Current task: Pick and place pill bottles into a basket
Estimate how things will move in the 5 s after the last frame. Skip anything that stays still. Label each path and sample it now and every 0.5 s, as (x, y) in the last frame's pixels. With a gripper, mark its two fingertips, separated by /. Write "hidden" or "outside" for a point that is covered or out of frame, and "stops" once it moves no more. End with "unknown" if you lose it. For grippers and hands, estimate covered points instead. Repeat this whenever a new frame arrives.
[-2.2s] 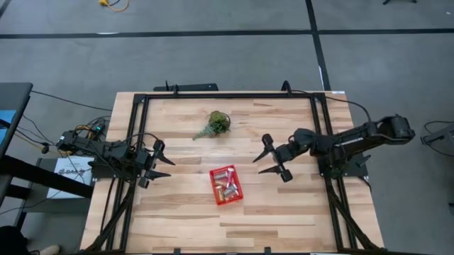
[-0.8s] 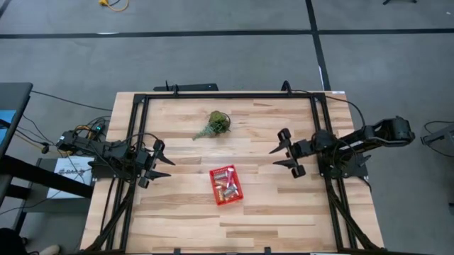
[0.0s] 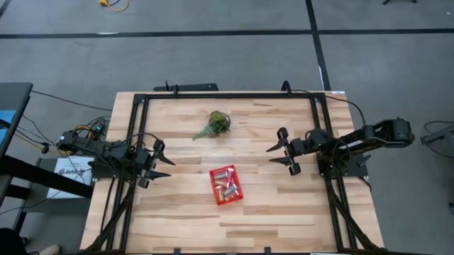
robot's right gripper: (269, 160)/(267, 152) (269, 157)/(267, 150) (281, 155)/(277, 148) (295, 155)/(291, 147) (292, 144)/(290, 138) (295, 149)/(294, 142) (302, 156)/(300, 149) (294, 162)/(292, 155) (288, 167)/(286, 161) stops

